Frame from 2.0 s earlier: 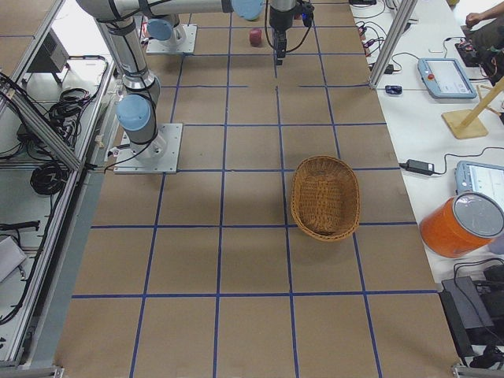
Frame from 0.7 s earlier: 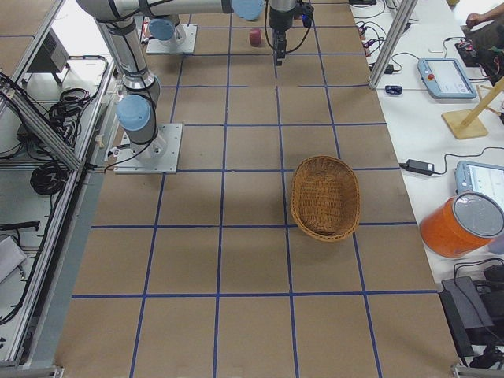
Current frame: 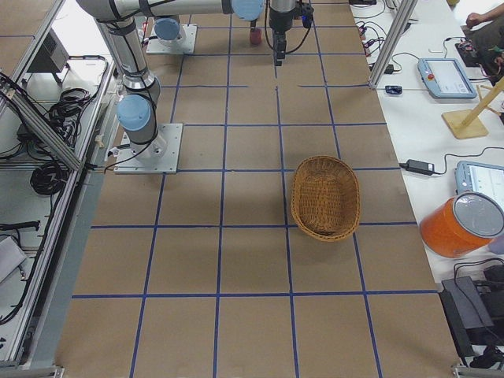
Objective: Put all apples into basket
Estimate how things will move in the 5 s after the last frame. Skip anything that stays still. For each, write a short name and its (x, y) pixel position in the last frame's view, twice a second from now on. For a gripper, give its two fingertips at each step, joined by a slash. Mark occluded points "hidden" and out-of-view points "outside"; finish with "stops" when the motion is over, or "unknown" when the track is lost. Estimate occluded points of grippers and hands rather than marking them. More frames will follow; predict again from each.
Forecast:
red apple: (255, 37) (255, 37) (256, 37) (264, 39) (271, 41) (277, 56) (281, 78) stops
robot's left gripper: (254, 22)/(252, 33) (254, 28)/(253, 38) (257, 30)/(255, 40) (261, 27)/(260, 35) (271, 31)/(273, 39) (280, 58)/(283, 66) (279, 72)/(281, 81) (274, 55)/(277, 65) (274, 16)/(275, 26) outside/(259, 5) outside/(252, 5)
robot's right gripper: (276, 50)/(278, 65) (276, 50)/(278, 66) (276, 50)/(278, 66) (276, 51)/(278, 66) (276, 51)/(278, 67) (276, 52)/(278, 68) (276, 52)/(278, 68) (276, 53)/(278, 68) (285, 56)/(287, 71) (289, 57)/(292, 71) (281, 67)/(285, 79)

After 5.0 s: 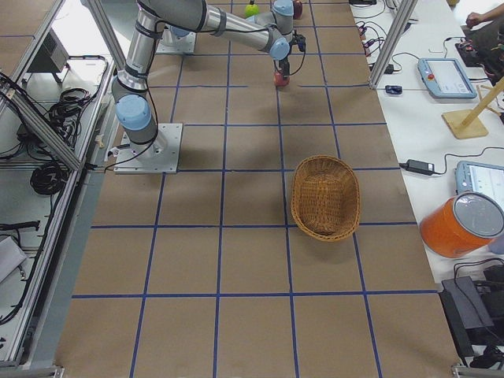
red apple: (281, 78) (287, 81) (293, 84) (299, 98) (304, 142) (308, 186) (315, 213) (319, 220) stops
green apple: (251, 12) (251, 12) (251, 12) (254, 14) (265, 23) (276, 31) (277, 51) (275, 69) (275, 74) (276, 79) (276, 82)
robot's left gripper: outside/(252, 6) (254, 7)/(252, 14) (254, 7)/(251, 15) (254, 9)/(252, 16) (262, 5)/(261, 13) (275, 16)/(277, 25) (278, 48)/(281, 56) (273, 69)/(275, 78) (275, 71)/(277, 81) (280, 50)/(284, 60) (290, 11)/(292, 21)
robot's right gripper: (281, 68)/(285, 79) (280, 73)/(283, 84) (287, 72)/(290, 81) (304, 92)/(307, 103) (308, 153)/(313, 167) (309, 192)/(315, 208) (315, 199)/(321, 217) (322, 191)/(330, 212) (322, 149)/(329, 169) (312, 112)/(319, 130) (292, 76)/(296, 91)

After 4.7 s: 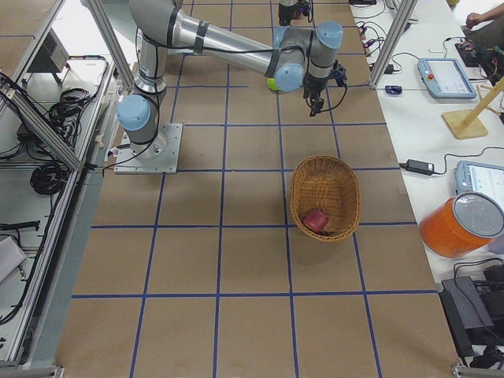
green apple: (276, 82) (276, 82) (276, 82) (276, 82) (290, 112) (304, 141) (315, 166) (318, 180) (322, 194) (324, 199) (324, 199)
dark maroon apple: (295, 9) (295, 9) (295, 9) (295, 9) (295, 9) (295, 8) (294, 12) (290, 28) (285, 43) (282, 56) (281, 68)
robot's left gripper: (284, 31)/(288, 41) outside/(294, 6) outside/(297, 1) outside/(294, 8) (297, 3)/(294, 12) (297, 6)/(295, 15) (295, 3)/(294, 10) (288, 3)/(289, 9) (284, 33)/(287, 41) (279, 68)/(283, 76) (277, 69)/(281, 80)
robot's right gripper: (303, 93)/(308, 109) (285, 66)/(288, 80) (276, 71)/(278, 84) (278, 76)/(280, 88) (289, 77)/(290, 89) (307, 116)/(311, 130) (313, 167)/(321, 184) (318, 188)/(327, 206) (320, 185)/(329, 205) (319, 168)/(327, 188) (314, 133)/(320, 152)

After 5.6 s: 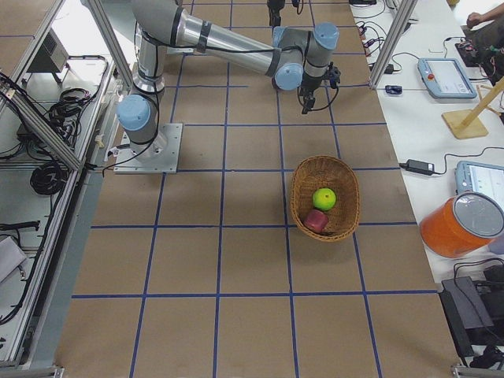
dark maroon apple: (279, 80) (279, 80) (279, 80) (279, 80) (285, 87) (300, 100) (309, 127) (314, 164) (315, 177) stops
robot's left gripper: (272, 28)/(275, 39) outside/(258, 5) outside stops
robot's right gripper: (302, 96)/(304, 113) (291, 62)/(290, 76) (283, 64)/(281, 76) (280, 74)/(278, 85) (285, 75)/(284, 84) (303, 93)/(303, 104) (312, 140)/(316, 154) (316, 166)/(322, 180) (319, 162)/(326, 181) (315, 107)/(320, 124) (281, 44)/(285, 59)

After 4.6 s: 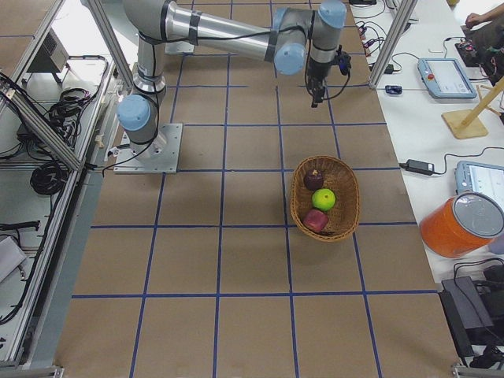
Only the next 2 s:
robot's right gripper: (310, 90)/(314, 107) (278, 42)/(282, 57) (277, 49)/(279, 64) (278, 56)/(278, 72) (276, 59)/(275, 74)

